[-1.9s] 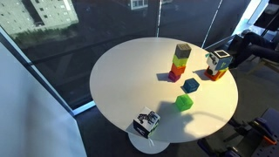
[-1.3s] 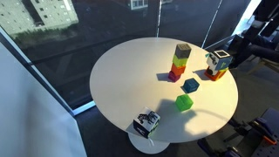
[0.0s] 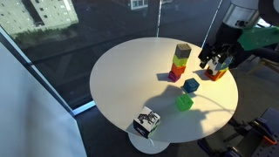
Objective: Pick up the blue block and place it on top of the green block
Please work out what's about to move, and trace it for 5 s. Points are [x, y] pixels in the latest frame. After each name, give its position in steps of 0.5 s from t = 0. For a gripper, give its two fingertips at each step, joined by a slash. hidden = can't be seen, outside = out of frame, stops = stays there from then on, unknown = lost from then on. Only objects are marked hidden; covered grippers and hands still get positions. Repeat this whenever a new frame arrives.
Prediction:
blue block: [191, 85] [191, 85] [191, 85] [191, 85] [191, 85] [191, 85] [191, 85] [192, 85] [193, 84] [196, 82] [196, 82]
gripper: [220, 63]/[202, 67] [218, 70]/[202, 74] [217, 74]/[202, 79] [217, 74]/[201, 79] [216, 75]/[200, 80] [207, 77]/[192, 82] [201, 81]/[187, 85] [198, 82]/[187, 86] [197, 82]/[189, 85] [200, 79]/[192, 82] [201, 78]/[192, 81]

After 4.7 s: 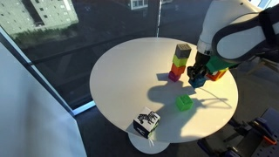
blue block: [197, 81] [195, 83] [194, 86] [192, 91] [191, 94] stops
gripper: [202, 78]/[193, 81] [200, 78]/[191, 82] [198, 82]/[189, 86] [196, 86]/[187, 91] [195, 89]/[186, 94] [194, 90]/[185, 95] [194, 91]/[186, 96] [198, 89]/[182, 97] [198, 86]/[181, 93] [209, 80]/[192, 86] [230, 74]/[213, 83]

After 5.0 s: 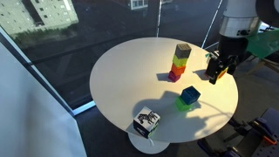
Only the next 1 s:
gripper: [230, 74]/[213, 83] [249, 68]/[231, 78] [261, 62]/[244, 73]

